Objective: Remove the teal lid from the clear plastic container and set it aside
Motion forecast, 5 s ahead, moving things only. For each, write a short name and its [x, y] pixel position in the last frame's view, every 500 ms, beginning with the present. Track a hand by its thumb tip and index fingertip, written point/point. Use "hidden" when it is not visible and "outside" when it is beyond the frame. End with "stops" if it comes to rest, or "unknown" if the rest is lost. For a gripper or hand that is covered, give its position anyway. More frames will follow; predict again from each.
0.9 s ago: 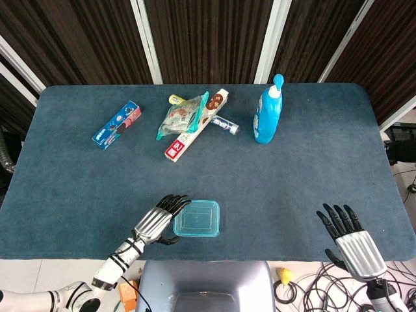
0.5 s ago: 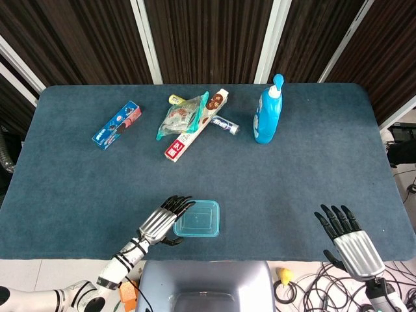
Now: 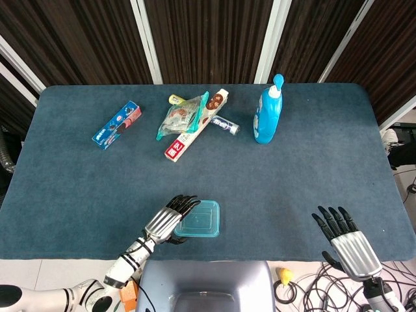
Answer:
left robot hand: [187, 239]/[200, 201] [192, 238]/[203, 208] [193, 238]/[203, 208] [193, 239]/[204, 209] [192, 239]/[203, 210] [191, 238]/[201, 209] [190, 238]/[199, 209] stops
right robot hand: [322, 252]/[312, 214] [322, 252]/[311, 214] [312, 252]/[299, 216] [271, 250]/[255, 214] [231, 244]/[216, 209] [217, 239]/[203, 206] [212, 237]/[199, 204] [213, 236]/[200, 202] [213, 235]/[202, 201] stops

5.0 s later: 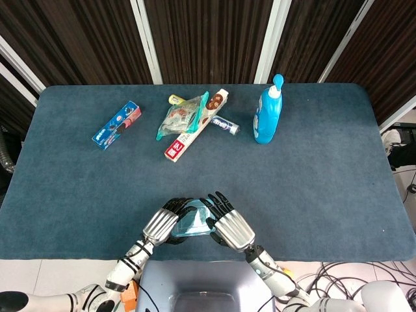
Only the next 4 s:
teal plastic lid: [193, 217] [191, 217] [190, 218] [188, 219] [189, 213] [215, 200] [246, 201] [253, 205] [253, 206]
clear plastic container: [192, 218] [191, 219] [189, 220] [187, 219] [184, 211] [176, 207] stops
left robot hand: [187, 237]/[197, 209] [186, 238]/[196, 209] [184, 239]/[195, 210] [183, 238]/[193, 202] [173, 224]/[181, 188] [152, 211]/[155, 176] [129, 217]/[131, 181] [116, 218]/[117, 182] [78, 234]/[77, 198]
right robot hand: [211, 233]/[200, 198] [208, 233]/[195, 196] [204, 234]/[191, 197] [201, 236]/[187, 203] [200, 236]/[187, 203] [224, 225]/[212, 190] [251, 220]/[241, 187] [251, 240]/[235, 203] [319, 247]/[314, 204]

